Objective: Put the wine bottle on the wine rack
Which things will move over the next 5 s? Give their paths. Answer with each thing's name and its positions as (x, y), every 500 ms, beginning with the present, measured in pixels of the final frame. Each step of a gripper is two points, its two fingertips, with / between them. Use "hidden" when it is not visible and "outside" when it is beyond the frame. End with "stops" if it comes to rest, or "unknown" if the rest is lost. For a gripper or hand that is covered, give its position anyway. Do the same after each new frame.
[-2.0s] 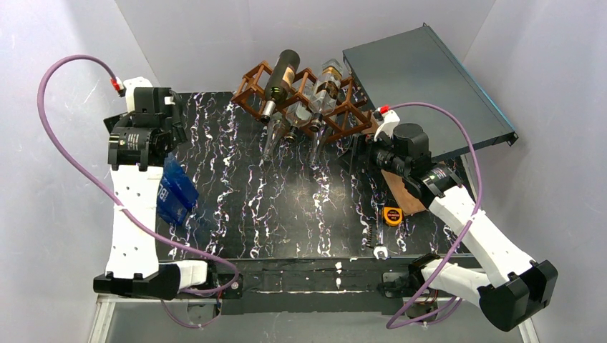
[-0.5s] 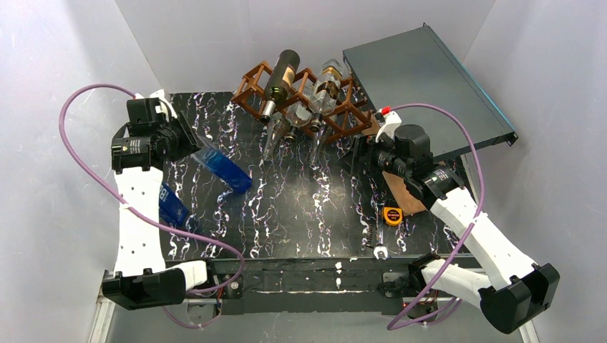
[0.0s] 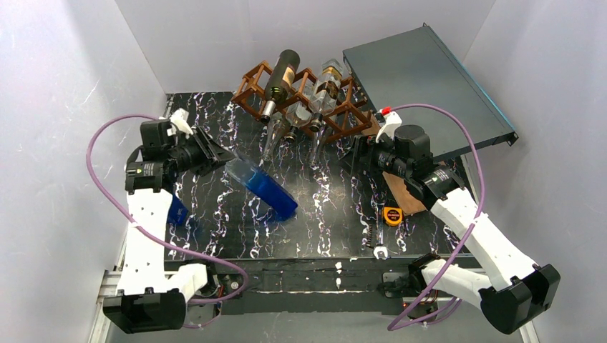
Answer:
blue square glass bottle: (260, 186) (306, 192) (311, 196) (311, 196) (310, 196) (308, 196) (307, 203) stops
left gripper: (235, 155)/(228, 165) (267, 170)/(261, 179) (268, 185)/(260, 196) (271, 185)/(263, 199) (270, 189)/(262, 202) (268, 193)/(261, 206) (271, 197)/(264, 214) (279, 195)/(273, 220) (288, 193)/(282, 225) (304, 194)/(295, 222) (313, 193)/(307, 219)
right gripper: (342, 156)/(351, 172) (343, 158)/(352, 174) (338, 166)/(347, 179) (311, 183)/(306, 204) (312, 185)/(304, 206) (317, 187)/(309, 207) (320, 181)/(316, 201) (325, 157)/(327, 177) (332, 136)/(338, 157) (356, 145)/(364, 169) (357, 150)/(366, 173)

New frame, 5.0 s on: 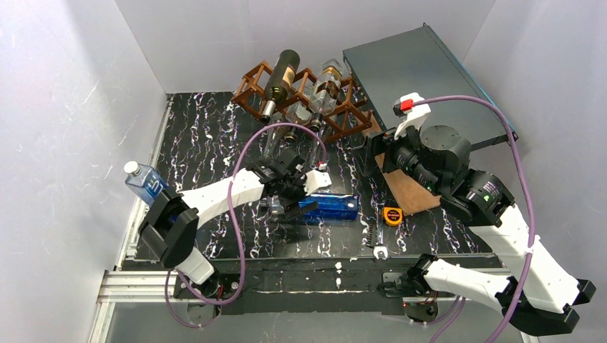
blue square glass bottle: (310, 206) (310, 206) (312, 205) (314, 208) (314, 208) (323, 208) (329, 205) (329, 203) (329, 193) (332, 177) (333, 163)
left gripper: (313, 193)/(307, 219) (317, 192)/(309, 217) (308, 191)/(317, 210) (304, 204)/(317, 220) (303, 207)/(316, 223) (307, 208)/(321, 225) (316, 203)/(328, 227) (316, 200)/(329, 226) (316, 192)/(330, 218) (317, 184)/(333, 208) (319, 170)/(336, 193)

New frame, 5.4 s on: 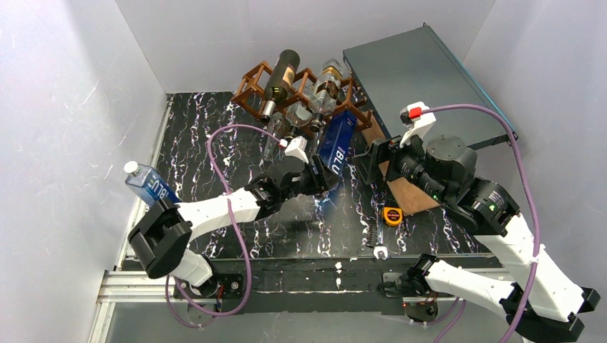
blue square glass bottle: (334, 152) (337, 146) (339, 137) (342, 127) (344, 121) stops
left gripper: (321, 160)/(339, 182) (326, 154)/(344, 175) (328, 146)/(347, 167) (331, 137)/(350, 158) (333, 131)/(352, 153) (332, 128)/(351, 150) (333, 125)/(353, 146) (332, 123)/(351, 143) (329, 127)/(349, 148) (328, 137)/(346, 156) (328, 138)/(346, 156)

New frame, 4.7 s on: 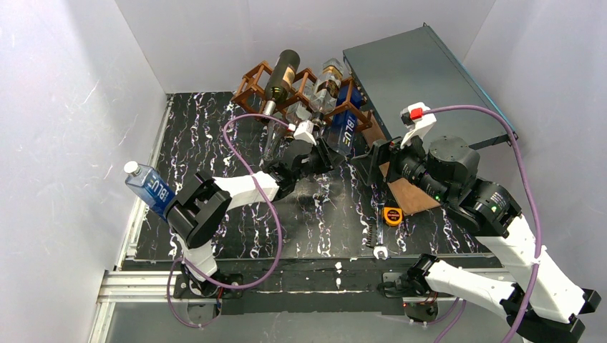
left gripper: (327, 142)/(345, 160) (329, 135)/(346, 153) (328, 132)/(346, 148) (325, 132)/(343, 151) (301, 145)/(315, 164) (261, 165)/(264, 184) (222, 143)/(223, 181) (182, 138)/(184, 167) (120, 160)/(134, 183) (113, 168)/(131, 187) (110, 173)/(128, 192)
right gripper: (352, 158)/(367, 184) (353, 159)/(369, 185) (353, 159)/(368, 184) (350, 158)/(365, 183) (339, 159)/(355, 180) (317, 164)/(332, 180) (290, 185)/(310, 200) (284, 189)/(303, 205) stops

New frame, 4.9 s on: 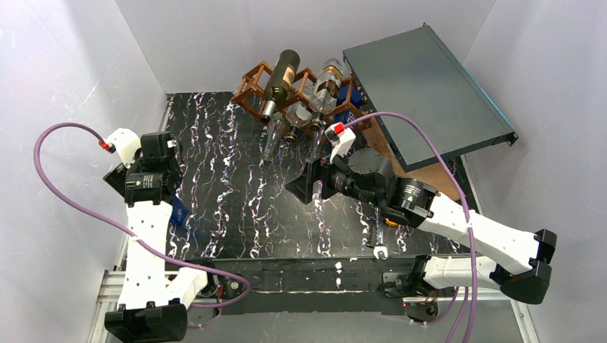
blue square glass bottle: (156, 193) (156, 193) (156, 193) (159, 193) (176, 191) (207, 197) (241, 207) (273, 217) stops
left gripper: (109, 173)/(128, 192) (113, 172)/(130, 189) (114, 170)/(131, 187) (119, 169)/(133, 185) (154, 159)/(142, 171) (177, 174)/(170, 191) (208, 189)/(206, 212) (237, 202)/(239, 229) (239, 193)/(235, 219) (244, 172)/(244, 188) (277, 196)/(264, 222)
right gripper: (285, 187)/(305, 204) (285, 187)/(305, 204) (285, 187)/(305, 204) (284, 187)/(303, 204) (284, 188)/(303, 206) (283, 191)/(299, 210) (284, 192)/(298, 216) (285, 192)/(297, 222) (286, 192)/(298, 223) (292, 190)/(303, 219) (304, 193)/(320, 214)

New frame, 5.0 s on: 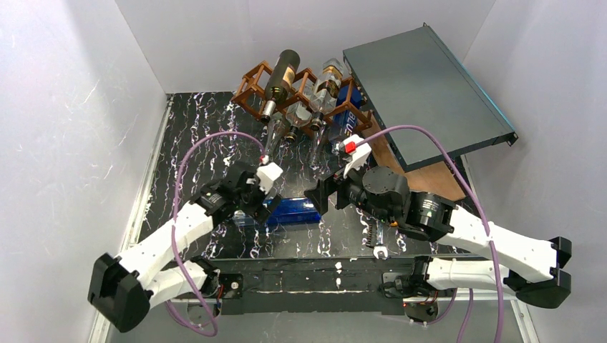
blue square glass bottle: (273, 212) (275, 214) (280, 214) (288, 213) (290, 214) (291, 215) (293, 215) (293, 218) (281, 214) (265, 210) (242, 186)
left gripper: (279, 198)/(266, 225) (283, 199)/(276, 225) (284, 200)/(287, 220) (282, 202)/(300, 214) (284, 210)/(303, 221) (285, 217)/(306, 228) (284, 222)/(306, 230) (281, 224)/(302, 234) (270, 215)/(288, 227) (253, 211)/(272, 223) (232, 189)/(252, 198)

